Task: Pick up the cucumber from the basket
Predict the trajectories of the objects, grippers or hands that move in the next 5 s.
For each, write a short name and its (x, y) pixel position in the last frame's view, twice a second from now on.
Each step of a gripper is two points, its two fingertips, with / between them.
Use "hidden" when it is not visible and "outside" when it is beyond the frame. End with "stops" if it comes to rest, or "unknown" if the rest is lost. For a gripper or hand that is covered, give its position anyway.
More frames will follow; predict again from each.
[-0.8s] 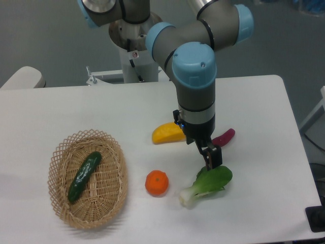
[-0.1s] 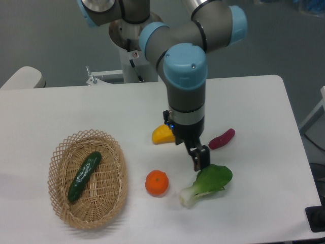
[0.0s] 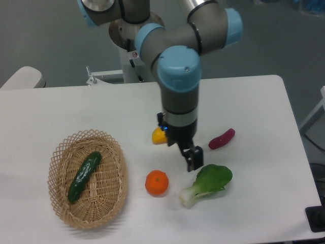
dark green cucumber: (84, 176) (84, 176) (84, 176) (84, 176) (84, 176) (84, 176) (84, 178) (81, 189) (130, 196) (157, 190) (183, 184)
gripper: (192, 170)/(174, 145) (143, 173)/(117, 156) (119, 165)/(92, 154) (102, 168)/(78, 157) (98, 174)/(74, 162) (96, 174)/(79, 166) (89, 173)/(85, 171) (84, 182)/(80, 180) (134, 191)/(131, 189) (191, 183)/(187, 180) (211, 176)/(207, 173)

